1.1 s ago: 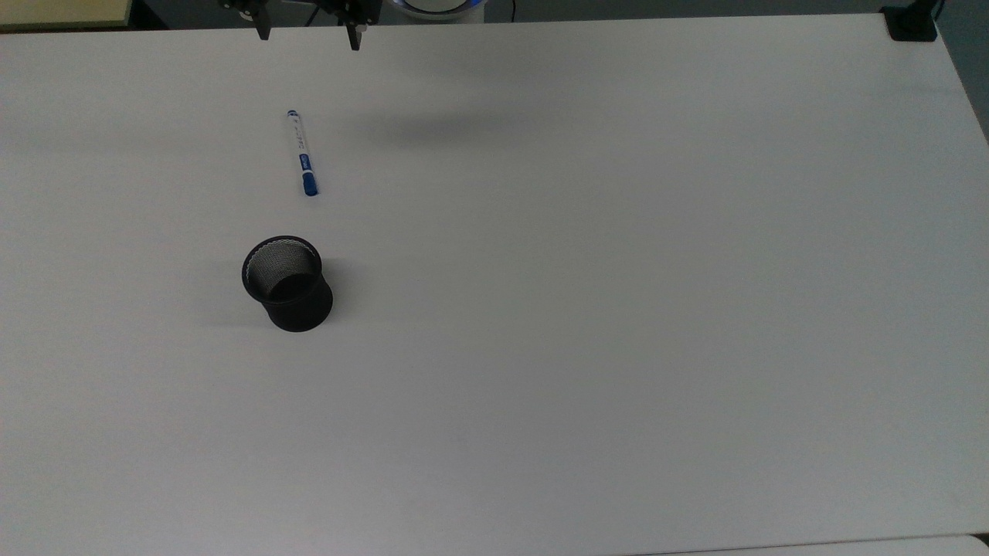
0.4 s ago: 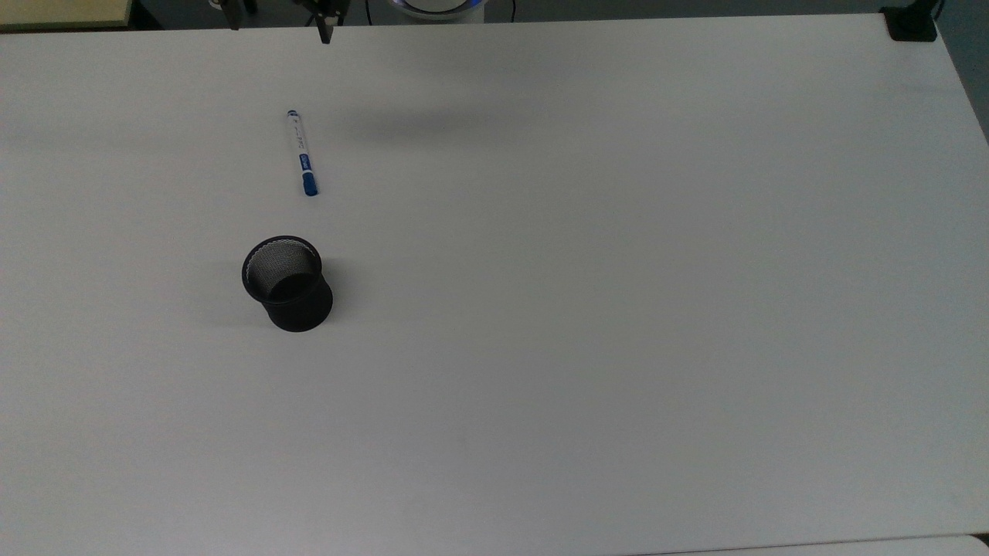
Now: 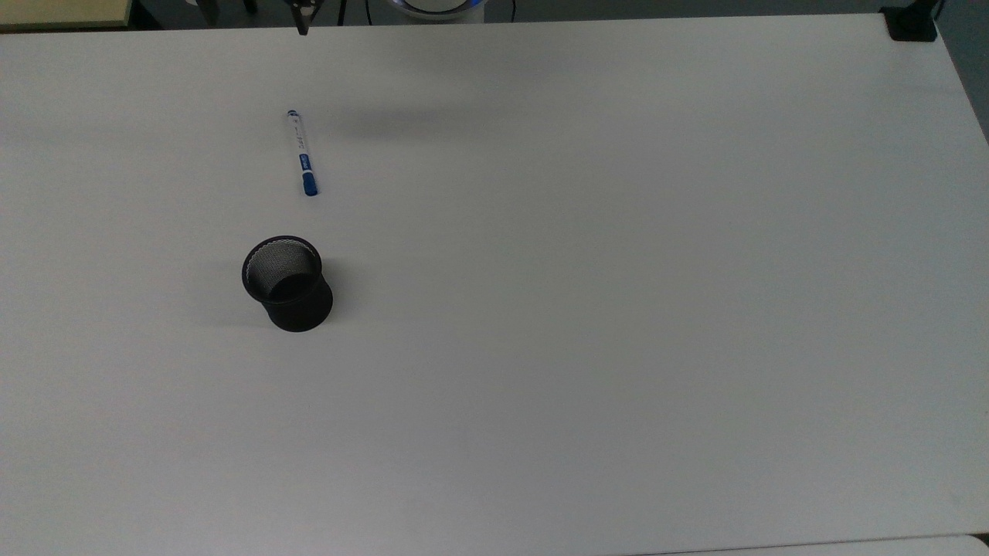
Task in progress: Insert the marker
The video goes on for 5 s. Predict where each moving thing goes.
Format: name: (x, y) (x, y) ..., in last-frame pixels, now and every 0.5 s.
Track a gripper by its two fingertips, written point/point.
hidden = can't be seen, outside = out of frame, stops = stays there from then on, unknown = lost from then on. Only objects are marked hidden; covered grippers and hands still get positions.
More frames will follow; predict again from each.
blue and white marker: (303, 153) (303, 153) (303, 153) (303, 153) (303, 153) (303, 153) (304, 153) (302, 150) (297, 144) (246, 136) (181, 218)
gripper: (220, 24)/(302, 32) (218, 21)/(300, 27) (196, 43)/(276, 52) (167, 53)/(243, 57) (208, 118)/(277, 118) (264, 155)/(321, 153) (293, 190)/(331, 187) (307, 194)/(319, 193) (297, 180)/(310, 180) (236, 162)/(252, 164) (143, 228)/(160, 233)

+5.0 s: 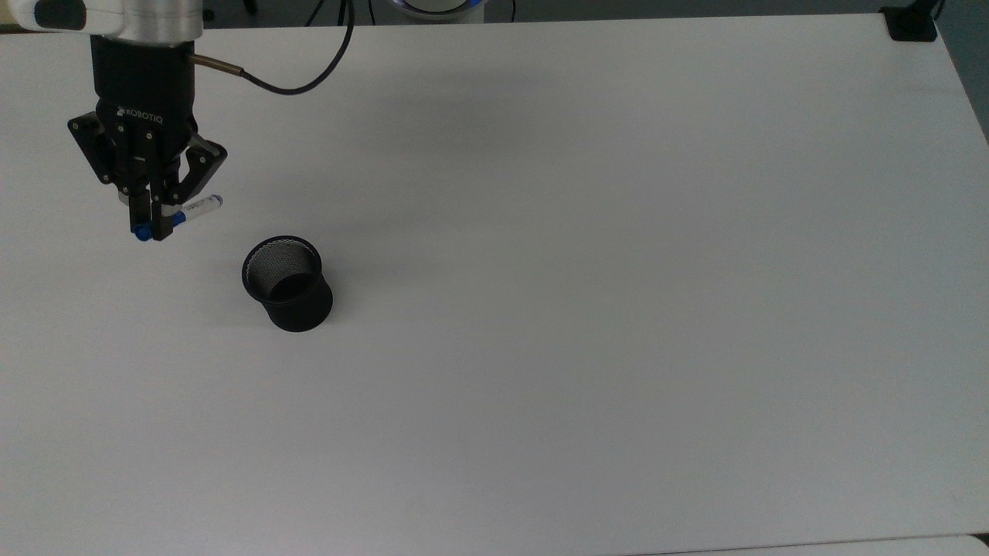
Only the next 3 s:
blue and white marker: (181, 218) (232, 263) (271, 280) (285, 287) stops
gripper: (143, 228)/(160, 233) (199, 279)/(214, 283) (240, 297)/(255, 301) (225, 300)/(257, 310) (223, 254)/(292, 277) (251, 129)/(325, 145) (250, 73)/(328, 84)

